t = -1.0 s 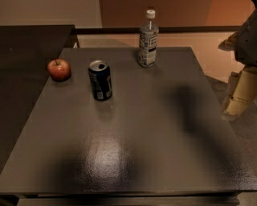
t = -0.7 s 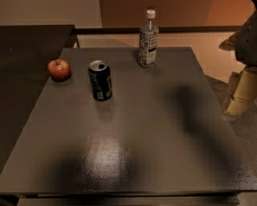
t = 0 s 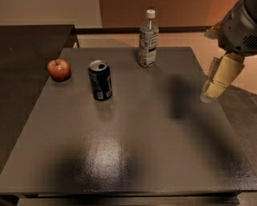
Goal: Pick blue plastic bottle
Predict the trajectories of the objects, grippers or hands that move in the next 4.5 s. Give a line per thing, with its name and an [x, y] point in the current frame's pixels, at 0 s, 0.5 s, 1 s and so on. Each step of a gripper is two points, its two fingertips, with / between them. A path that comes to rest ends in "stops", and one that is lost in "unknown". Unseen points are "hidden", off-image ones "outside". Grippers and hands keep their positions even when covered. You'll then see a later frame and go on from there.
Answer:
clear plastic bottle with white cap: [149, 41] [149, 41] [149, 41] [149, 41] [149, 41] [149, 41] [149, 41] [149, 39] [149, 36] [151, 28]
robot gripper: [206, 99]/[206, 35] [185, 83]/[193, 27] [167, 70]/[182, 23] [158, 65]/[174, 24] [149, 60]/[166, 25] [144, 55]/[158, 26] [142, 49]/[152, 30] [142, 44]/[147, 33] [143, 39]/[148, 29] [145, 31]/[150, 21]

